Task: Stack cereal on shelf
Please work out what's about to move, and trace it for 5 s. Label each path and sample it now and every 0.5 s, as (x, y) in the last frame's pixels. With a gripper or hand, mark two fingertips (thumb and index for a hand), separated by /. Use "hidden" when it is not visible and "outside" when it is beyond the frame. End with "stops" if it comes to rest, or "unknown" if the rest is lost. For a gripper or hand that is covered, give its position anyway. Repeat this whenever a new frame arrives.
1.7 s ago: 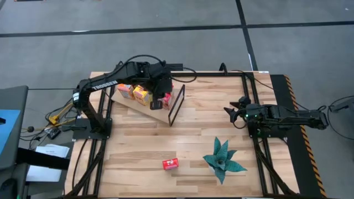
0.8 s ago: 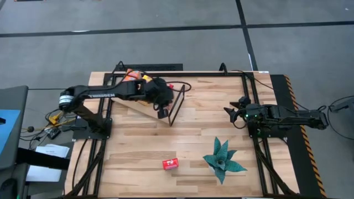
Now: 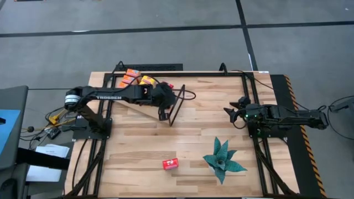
robot's left gripper: (173, 102)/(173, 102) (169, 102)/(169, 102) (168, 101)/(168, 101) (167, 99)/(167, 99) (168, 98)/(168, 98) (162, 103)/(162, 103) (161, 99)/(161, 99) (161, 98)/(161, 98) (163, 96)/(163, 96) (160, 101)/(160, 101) (159, 99)/(159, 99)

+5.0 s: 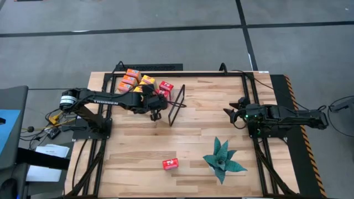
red cereal box: (170, 164) (170, 164) (170, 164) (170, 164) (170, 164) (170, 164) hidden hidden hidden hidden (163, 134)
robot's left gripper: (159, 99)/(159, 99) (158, 96)/(158, 96) (158, 95)/(158, 95) (161, 96)/(161, 96) (165, 122)/(165, 129) (173, 143)/(175, 155) (173, 157)/(177, 170) (174, 158)/(177, 171) (170, 161)/(172, 170) (169, 161)/(170, 167) (159, 131)/(158, 137)

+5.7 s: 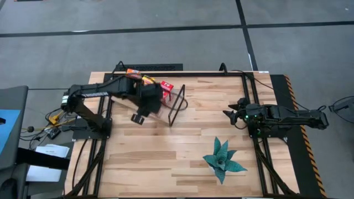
hand on the right: outside outside outside outside outside outside outside (329, 127)/(329, 135) (324, 63)/(323, 68) (322, 20)/(321, 25) outside
robot's left gripper: (154, 107)/(151, 112) (155, 100)/(153, 105) stops

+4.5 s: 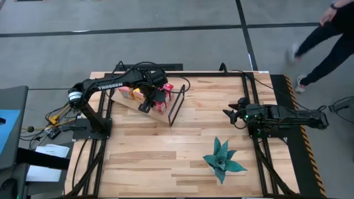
robot's left gripper: (158, 101)/(156, 105) (158, 100)/(155, 104) (159, 97)/(155, 103) (161, 93)/(158, 101) (156, 88)/(155, 97) (147, 100)/(147, 100) (148, 96)/(148, 96) (150, 97)/(150, 97) (151, 96)/(151, 96) (160, 90)/(160, 90) (167, 99)/(167, 99)

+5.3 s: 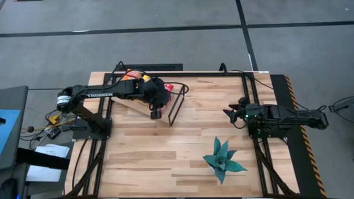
robot's left gripper: (167, 103)/(167, 103) (166, 104)/(166, 104) (165, 103)/(165, 103) (159, 97)/(159, 97) (151, 95)/(151, 95) (150, 96)/(150, 96) (152, 96)/(152, 96) (155, 92)/(155, 92) (154, 87)/(154, 87) (148, 92)/(148, 92) (142, 102)/(142, 102)
robot's right gripper: (224, 110)/(229, 106) (224, 110)/(229, 106) (224, 110)/(229, 106) (224, 110)/(229, 106) (224, 110)/(229, 106) (223, 110)/(229, 106) (223, 110)/(229, 106) (223, 110)/(229, 106) (223, 110)/(229, 106) (220, 107)/(224, 100) (221, 106)/(224, 98)

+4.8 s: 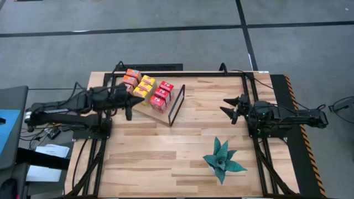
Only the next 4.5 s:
robot's left gripper: (144, 98)/(144, 98) (141, 106)/(141, 106) (142, 110)/(142, 110) (142, 111)/(142, 111) (142, 112)/(142, 112) (139, 109)/(139, 109) stops

